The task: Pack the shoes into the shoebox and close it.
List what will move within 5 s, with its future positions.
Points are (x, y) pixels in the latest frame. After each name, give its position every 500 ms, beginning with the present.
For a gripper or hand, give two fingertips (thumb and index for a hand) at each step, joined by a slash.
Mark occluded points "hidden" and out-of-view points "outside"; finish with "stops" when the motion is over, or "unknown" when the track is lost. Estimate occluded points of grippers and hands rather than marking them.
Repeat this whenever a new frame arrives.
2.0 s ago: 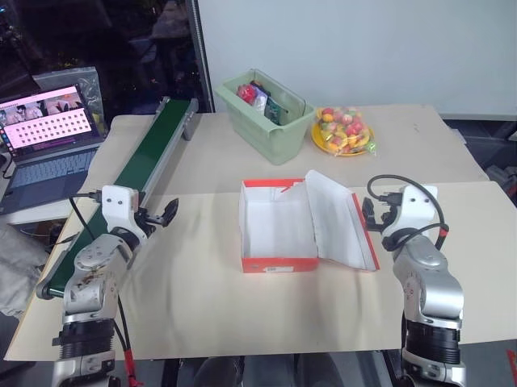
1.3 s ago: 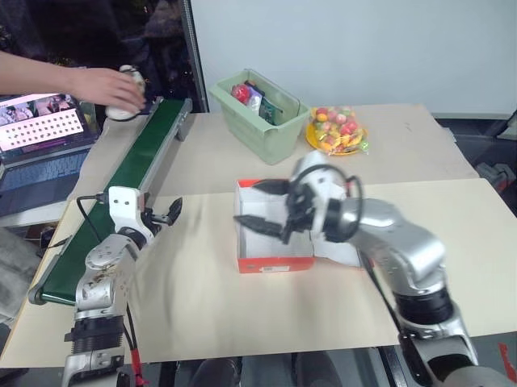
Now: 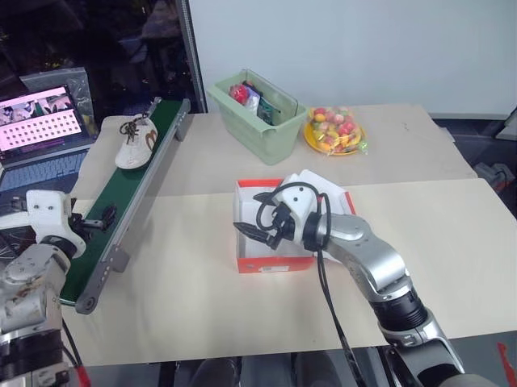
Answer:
white sneaker with brown laces: (137, 143) (118, 172) (96, 207) (100, 209) (103, 202) (153, 159) (235, 162) (240, 159) (244, 156) (245, 148) (248, 139)
left gripper: (115, 205)/(111, 219) (105, 193)/(101, 208) (95, 208)/(90, 224) (97, 211)/(92, 224) (100, 206)/(95, 219) (145, 168)/(141, 179) (226, 169)/(216, 169) (231, 165)/(220, 166) (235, 162)/(223, 162) (237, 160)/(223, 156) (240, 160)/(224, 150)
right gripper: (233, 223)/(252, 197) (234, 221)/(255, 196) (235, 219)/(256, 195) (237, 214)/(260, 190) (238, 210)/(262, 187) (243, 179)/(259, 170) (247, 138)/(251, 149) (241, 140)/(247, 151) (235, 143)/(242, 152) (242, 139)/(248, 149) (250, 137)/(253, 146)

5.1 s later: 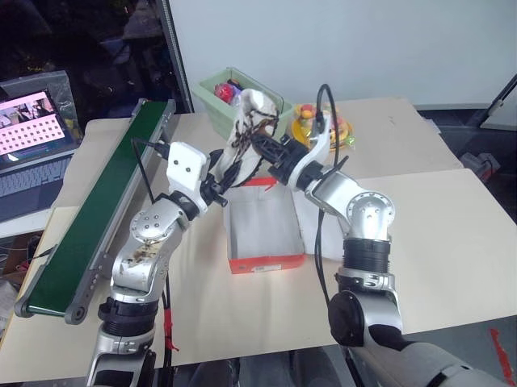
white sneaker with brown laces: (248, 138) (265, 158) (280, 190) (289, 215) (285, 222) (278, 224) stops
white sneaker with brown laces: hidden hidden hidden hidden hidden hidden hidden hidden (121, 94) (139, 108) (134, 132)
red shoebox with hinged lid: (288, 223) (290, 223) (291, 223) (296, 222) (302, 219) (296, 222) (291, 224) stops
left gripper: (241, 160)/(224, 149) (240, 190)/(226, 176) (233, 226)/(225, 208) (237, 232)/(230, 214) (240, 230)/(233, 211) (242, 224)/(233, 205) (189, 190)/(183, 191) (139, 178)/(137, 192) (116, 192)/(115, 206) (111, 196)/(110, 211) (116, 195)/(115, 210)
right gripper: (251, 136)/(254, 146) (266, 154)/(270, 159) (280, 182)/(284, 178) (284, 207)/(288, 200) (277, 217)/(282, 209) (262, 200)/(267, 193) (255, 197)/(264, 193) (246, 213)/(260, 201) (230, 229)/(248, 203) (225, 235)/(245, 203) (227, 233)/(247, 202)
human hand on the left: outside outside outside outside outside outside outside outside (123, 82)/(138, 95) (141, 86)/(157, 100) outside

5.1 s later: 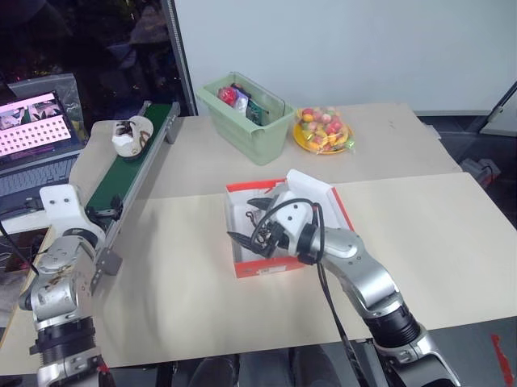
white sneaker with brown laces: (132, 137) (117, 163) (103, 189) (97, 201) (142, 172) (208, 156) (248, 155) (253, 150) (253, 145) (255, 142) (256, 182)
left gripper: (117, 194)/(115, 210) (111, 199)/(103, 207) (107, 205)/(90, 206) (103, 208)/(86, 206) (143, 188)/(129, 186) (205, 175)/(185, 171) (242, 174)/(217, 168) (247, 169)/(220, 162) (251, 169)/(217, 159) (253, 177)/(217, 158) (235, 207)/(208, 180)
right gripper: (227, 232)/(247, 202) (228, 229)/(249, 200) (230, 227)/(251, 198) (231, 223)/(253, 196) (234, 198)/(257, 185) (245, 170)/(262, 179) (255, 154)/(265, 175) (258, 148)/(266, 167) (259, 147)/(266, 162) (262, 143)/(269, 156) (261, 179)/(269, 184)

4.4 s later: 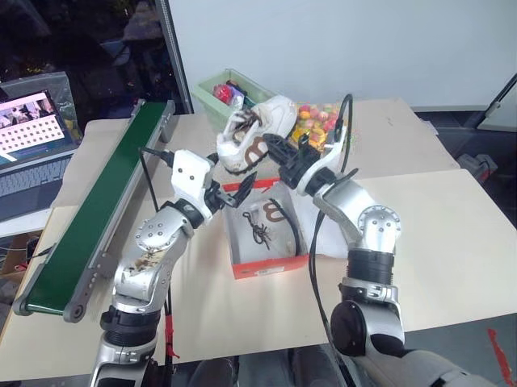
white sneaker with brown laces: (275, 226) (276, 225) (277, 224) (275, 226) (271, 230) (267, 233) (268, 234) (270, 234) (270, 233) (269, 230) (269, 226)
white sneaker with brown laces: (255, 135) (256, 174) (257, 213) (252, 225) (244, 230) (236, 235) (237, 236) (241, 236) stops
red shoebox with hinged lid: (291, 224) (288, 225) (286, 225) (283, 226) (278, 229) (274, 231) (275, 231) (279, 231) (280, 230) (279, 227) (281, 216)
left gripper: (257, 171)/(218, 153) (239, 201)/(210, 176) (220, 230)/(202, 198) (218, 234)/(201, 201) (220, 232)/(203, 198) (222, 230)/(204, 195) (225, 229)/(206, 194) (229, 227)/(211, 193) (232, 226)/(215, 192) (232, 226)/(215, 192) (230, 221)/(213, 188)
right gripper: (263, 135)/(269, 151) (261, 171)/(269, 178) (260, 207)/(270, 206) (253, 219)/(262, 215) (242, 224)/(250, 219) (232, 228)/(238, 223) (243, 214)/(249, 209) (287, 257)/(294, 253) (314, 317)/(322, 312) (312, 260)/(317, 256) (335, 225)/(341, 224)

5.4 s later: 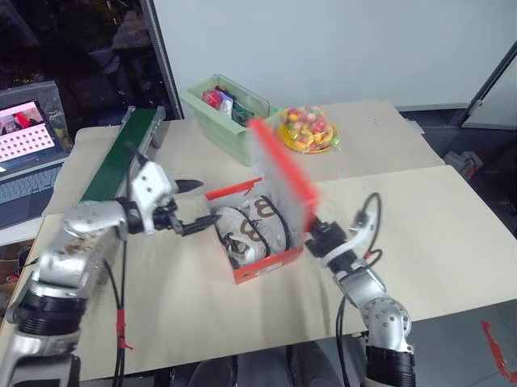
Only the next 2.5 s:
red shoebox with hinged lid: (263, 211) (253, 229) (247, 231) stops
left gripper: (221, 216)/(204, 184) (161, 227)/(141, 197) (177, 233)/(158, 203) (185, 233)/(165, 203) (171, 212)/(141, 193) (111, 191)/(69, 189)
right gripper: (301, 214)/(307, 212) (275, 186)/(279, 196) (229, 231)/(233, 226) (240, 224)/(245, 221) (310, 193)/(314, 202) (365, 199)/(368, 210)

